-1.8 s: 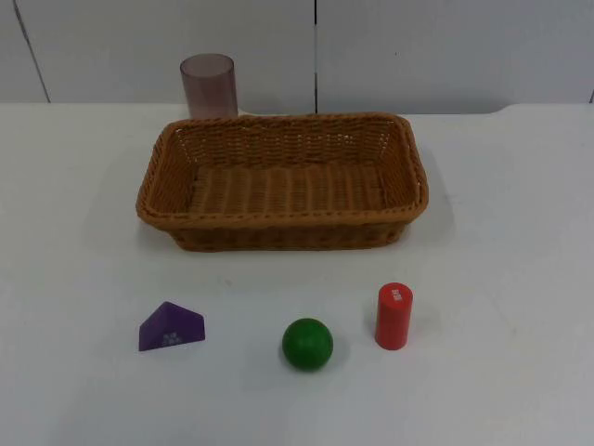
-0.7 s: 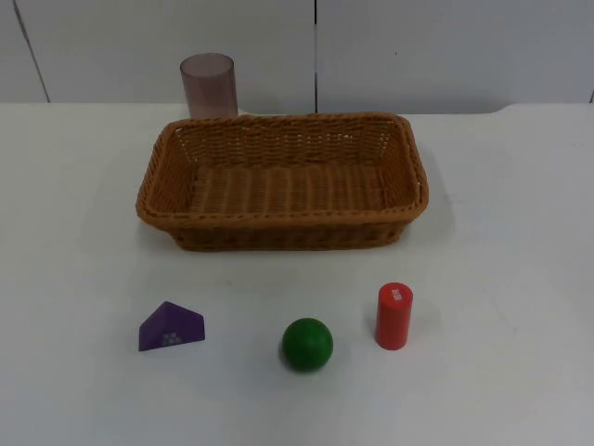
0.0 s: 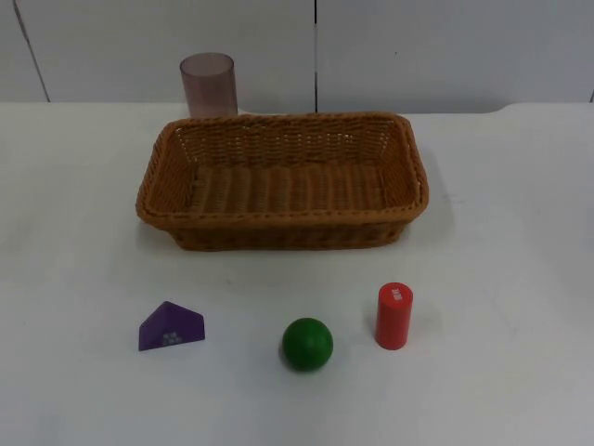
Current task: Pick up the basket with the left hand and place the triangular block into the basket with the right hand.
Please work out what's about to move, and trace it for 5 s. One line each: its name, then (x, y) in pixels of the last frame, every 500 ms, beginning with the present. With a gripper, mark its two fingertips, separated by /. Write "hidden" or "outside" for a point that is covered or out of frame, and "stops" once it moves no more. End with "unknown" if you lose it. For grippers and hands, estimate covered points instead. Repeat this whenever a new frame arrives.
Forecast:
brown wicker basket: (282, 180) (282, 180) (282, 180) (282, 180) (282, 180) (294, 182) (310, 161) (303, 106) (172, 31) (78, 6) (60, 5)
robot's left gripper: outside (26, 127)/(108, 105) (101, 149)/(168, 133) (145, 169)/(208, 156) (157, 204)/(219, 194) (191, 205)/(201, 203) (190, 189)/(200, 187) (178, 121)/(189, 116) (5, 66)/(18, 59) outside outside
robot's right gripper: outside outside outside outside outside outside outside outside outside outside (293, 202)/(321, 145)

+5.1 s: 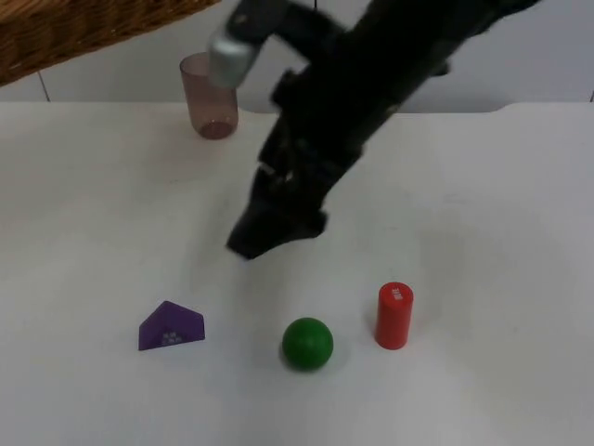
brown wicker basket: (60, 5) (60, 5) (60, 5) (60, 5) (61, 6) (61, 6) (62, 7) (128, 14) (256, 74) (395, 159) (408, 162)
purple triangular block: (171, 327) (171, 327) (171, 327) (169, 331) (165, 333) (176, 316) (239, 242) (436, 125) (555, 54) hidden (467, 138)
robot's left gripper: outside outside outside outside outside outside outside outside (132, 148)/(145, 141) (247, 197)/(261, 193) (248, 197)/(261, 192)
robot's right gripper: (250, 225)/(272, 166) (170, 284)/(190, 223) (163, 341)/(179, 279) (165, 334)/(173, 298) (165, 341)/(173, 311) (166, 328)/(177, 309) (223, 245)/(244, 233) (409, 148)/(436, 140) outside outside (462, 111)/(494, 101)

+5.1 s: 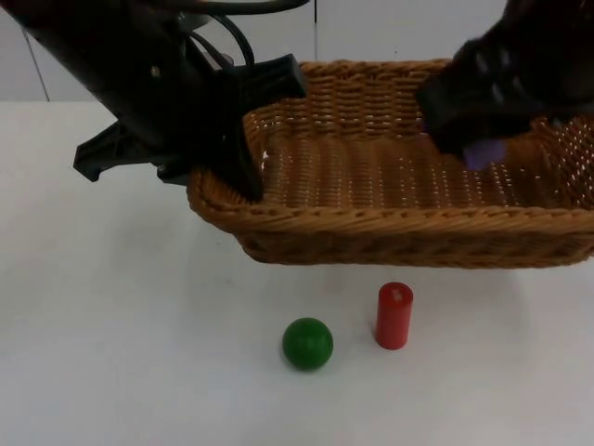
brown wicker basket: (410, 163) (410, 163) (410, 163) (410, 163) (410, 163) (407, 163) (400, 162) (393, 160) (313, 126) (322, 164) (323, 189)
purple triangular block: (467, 138) (479, 164) (469, 170) (463, 178) (463, 179) (460, 180) (451, 181) (443, 182) (357, 144) (359, 176) (357, 202)
robot's left gripper: (248, 197)/(261, 192) (248, 197)/(261, 192) (248, 197)/(261, 192) (248, 197)/(261, 192) (248, 197)/(261, 192) (248, 197)/(261, 192) (248, 195)/(261, 190) (242, 188)/(255, 184) (161, 139)/(173, 135) (203, 203)/(213, 199) (199, 214)/(209, 211)
robot's right gripper: (454, 135)/(485, 125) (464, 158)/(494, 145) (458, 159)/(489, 148) (436, 168)/(524, 132) outside outside outside outside outside outside outside

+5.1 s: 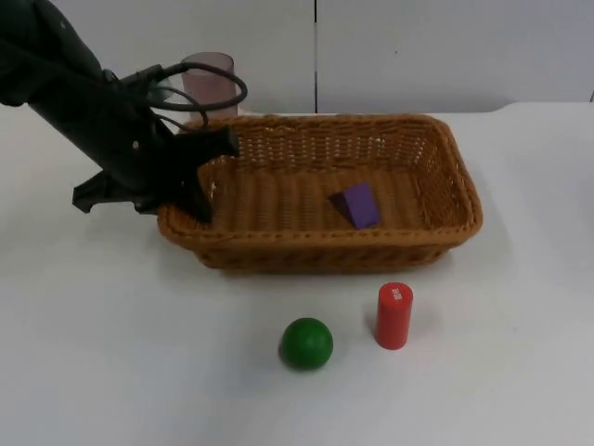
brown wicker basket: (321, 192) (330, 195) (329, 200) (326, 206) stops
robot's left gripper: (201, 219)/(210, 215) (210, 223)/(219, 219) (208, 225)/(218, 221) (184, 236)/(245, 214) (115, 147)/(193, 136) outside outside outside outside stops

